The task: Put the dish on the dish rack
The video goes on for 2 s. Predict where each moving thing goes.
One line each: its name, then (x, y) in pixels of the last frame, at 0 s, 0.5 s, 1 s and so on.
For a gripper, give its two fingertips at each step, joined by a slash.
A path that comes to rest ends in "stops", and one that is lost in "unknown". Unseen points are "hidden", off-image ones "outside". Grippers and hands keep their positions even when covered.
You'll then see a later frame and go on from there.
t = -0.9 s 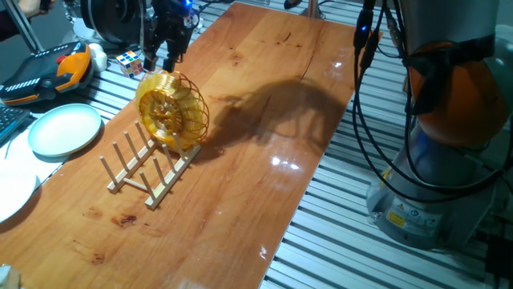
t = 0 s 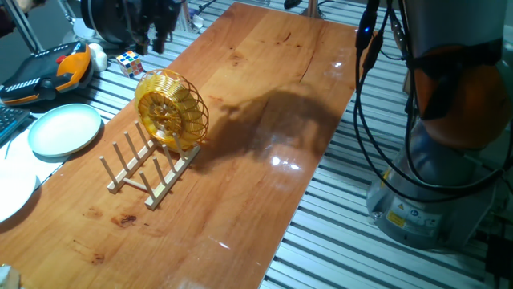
gripper: (142, 52)/(156, 50) (151, 49)/(152, 48) (164, 48)/(164, 48) (174, 49)/(174, 49) (179, 48)/(180, 48)

